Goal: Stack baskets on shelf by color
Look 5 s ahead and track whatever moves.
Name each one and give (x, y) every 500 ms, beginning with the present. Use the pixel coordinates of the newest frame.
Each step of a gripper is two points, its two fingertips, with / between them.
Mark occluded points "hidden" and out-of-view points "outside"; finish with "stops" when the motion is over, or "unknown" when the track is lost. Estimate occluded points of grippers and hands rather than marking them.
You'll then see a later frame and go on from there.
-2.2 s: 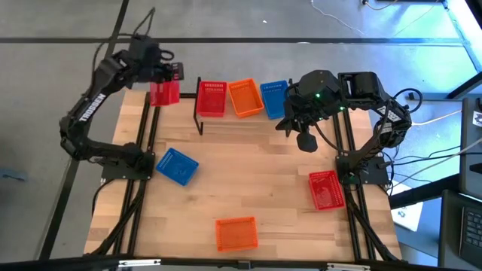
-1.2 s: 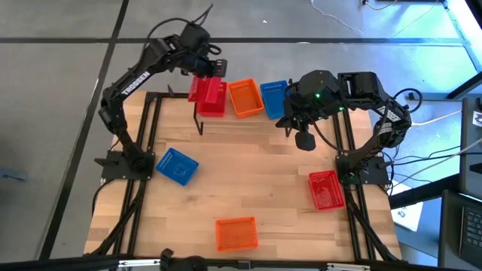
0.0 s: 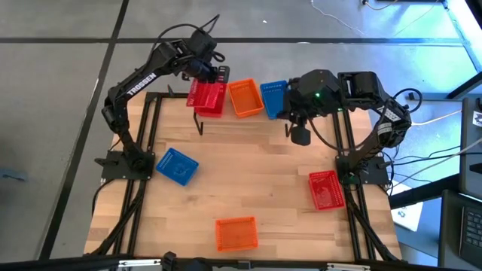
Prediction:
robot's left gripper: (218, 80)/(218, 80) (217, 81)/(218, 81) (220, 81)/(222, 81) (223, 80)/(224, 81) (208, 117)/(209, 119) (199, 150)/(200, 152) (198, 154)/(200, 157) (200, 169)/(202, 172) (199, 173)/(200, 176) (199, 173)/(200, 176) (195, 186)/(196, 189)
robot's right gripper: (276, 118)/(276, 118) (277, 116)/(277, 116) (277, 117)/(277, 116) (278, 117)/(278, 117) (292, 139)/(292, 139) (311, 168)/(311, 168) (324, 190)/(324, 190) (311, 202)/(313, 199) (311, 200)/(317, 197) (315, 199)/(320, 197) (282, 204)/(284, 200)

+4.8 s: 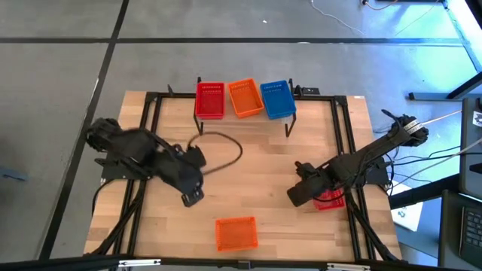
orange plastic basket: (236, 233) (236, 233) (236, 233) (236, 232) (235, 231) (238, 230) (236, 218) (226, 177) (231, 121) (243, 86) (244, 86)
robot's left gripper: (198, 179)/(199, 182) (199, 190)/(200, 193) (200, 190)/(201, 193) (202, 191)/(203, 194) (203, 192)/(204, 194) (203, 192)/(204, 194) (203, 192)/(204, 195) (200, 184)/(200, 186) (189, 170)/(189, 174) (191, 161)/(191, 164) (195, 149)/(195, 152)
robot's right gripper: (300, 197)/(306, 194) (265, 209)/(266, 204) (253, 226)/(251, 220) (250, 223)/(249, 216) (247, 219)/(246, 212) (249, 220)/(248, 214) (241, 215)/(241, 215) (243, 174)/(243, 174) (246, 115)/(246, 115) (264, 82)/(264, 82) (258, 88)/(258, 88)

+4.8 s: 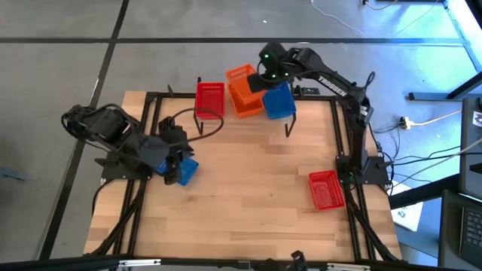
orange plastic basket: (245, 85) (243, 88) (244, 89) (244, 93) (245, 95) (245, 96) stops
robot's left gripper: (194, 152)/(195, 155) (195, 148)/(196, 151) (195, 148)/(196, 151) (195, 148)/(196, 151) (195, 148)/(196, 151) (196, 148)/(196, 151) (196, 148)/(196, 151) (195, 141)/(196, 144) (195, 139)/(196, 142) (187, 139)/(188, 141) (180, 160)/(182, 161)
robot's right gripper: (261, 86)/(261, 86) (257, 90)/(258, 90) (258, 93)/(259, 93) (258, 96)/(258, 96) (257, 96)/(259, 96) (260, 86)/(262, 86) (242, 87)/(243, 86) (233, 96)/(235, 95) (234, 101)/(235, 100) (241, 102)/(241, 100) (256, 129)/(255, 126)

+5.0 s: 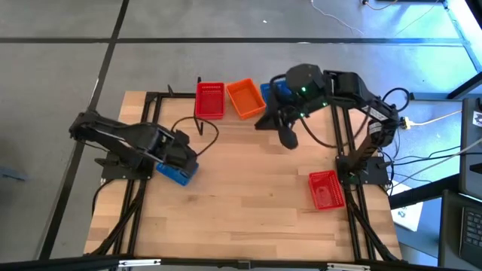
blue plastic basket: (177, 166) (177, 166) (177, 166) (177, 166) (177, 166) (177, 166) (178, 165) (195, 165) (205, 139) (233, 98) (243, 105)
robot's left gripper: (180, 160)/(182, 161) (186, 164)/(187, 166) (185, 165)/(188, 168) (193, 169)/(197, 172) (190, 170)/(193, 173) (192, 173)/(195, 176) (192, 176)/(193, 177) (204, 182)/(204, 182) (204, 161)/(204, 161) (232, 122)/(232, 122) (236, 125)/(236, 125)
robot's right gripper: (256, 129)/(255, 126) (258, 148)/(257, 145) (258, 149)/(257, 146) (258, 149)/(257, 146) (258, 149)/(257, 146) (258, 149)/(257, 146) (258, 149)/(257, 146) (259, 149)/(258, 147) (266, 141)/(266, 139) (289, 122)/(289, 119) (288, 112)/(288, 109)

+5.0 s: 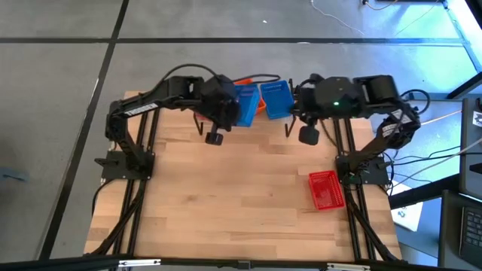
blue plastic basket: (243, 105) (242, 113) (242, 127) (240, 139) (240, 145) (241, 145) (243, 145) (245, 142) (257, 122) (277, 99) (285, 93)
robot's left gripper: (236, 125)/(236, 125) (234, 132)/(234, 132) (231, 144)/(231, 144) (228, 156)/(228, 156) (229, 161)/(229, 161) (229, 160)/(229, 160) (231, 154)/(231, 155) (234, 149)/(232, 153) (226, 123)/(225, 128) (217, 103)/(217, 108) (212, 96)/(212, 101)
robot's right gripper: (288, 112)/(288, 109) (270, 115)/(270, 112) (260, 124)/(260, 120) (252, 137)/(250, 130) (249, 147)/(246, 140) (250, 151)/(248, 147) (251, 150)/(250, 150) (252, 148)/(252, 148) (259, 134)/(259, 133) (269, 105)/(269, 105) (275, 89)/(275, 89)

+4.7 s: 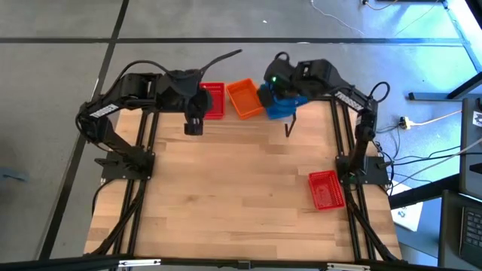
robot's left gripper: (214, 101)/(214, 105) (210, 96)/(210, 101) (210, 96)/(210, 101) (209, 97)/(209, 102) (208, 98)/(208, 103) (208, 98)/(208, 103) (208, 98)/(208, 103) (208, 98)/(208, 103) (206, 97)/(206, 101) (201, 105)/(202, 109) (202, 107)/(202, 111)
robot's right gripper: (276, 92)/(276, 92) (273, 91)/(274, 91) (273, 90)/(276, 89) (272, 90)/(277, 89) (272, 90)/(275, 88) (266, 87)/(272, 85) (262, 88)/(262, 88) (265, 96)/(265, 96) (264, 93)/(264, 93) (287, 141)/(287, 141) (323, 168)/(323, 167)

